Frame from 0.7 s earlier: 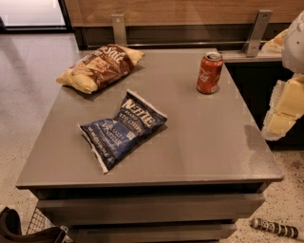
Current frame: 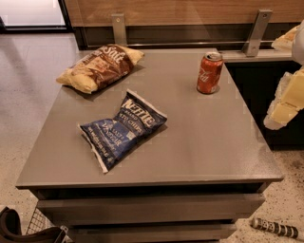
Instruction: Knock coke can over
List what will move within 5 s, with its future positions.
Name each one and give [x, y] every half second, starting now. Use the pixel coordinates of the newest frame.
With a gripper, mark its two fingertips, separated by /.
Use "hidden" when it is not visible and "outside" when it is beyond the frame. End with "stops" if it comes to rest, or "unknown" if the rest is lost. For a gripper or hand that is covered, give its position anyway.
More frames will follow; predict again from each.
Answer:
robot gripper: [270, 125]/[274, 45] [262, 105]/[278, 39] [255, 85]/[282, 32] [241, 84]/[274, 37] [228, 83]/[266, 42] [214, 83]/[252, 44] [208, 87]/[241, 48] [206, 89]/[237, 52] [204, 88]/[234, 55] [200, 85]/[228, 58] [198, 82]/[216, 64]

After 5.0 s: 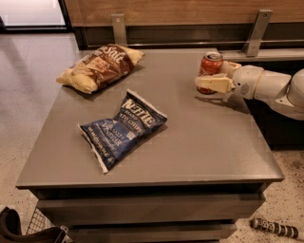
red coke can: [209, 73] [208, 74] [207, 74] [205, 72] [203, 63] [202, 62] [205, 66] [206, 73] [202, 81] [199, 86] [199, 86]
robot gripper: [198, 82]/[216, 64] [197, 80]/[212, 65] [197, 79]/[209, 66] [196, 76]/[205, 64] [194, 69]/[202, 55] [194, 70]/[201, 57] [197, 75]/[204, 62] [198, 83]/[204, 69] [195, 91]/[201, 77] [193, 97]/[199, 82] [193, 97]/[199, 82]

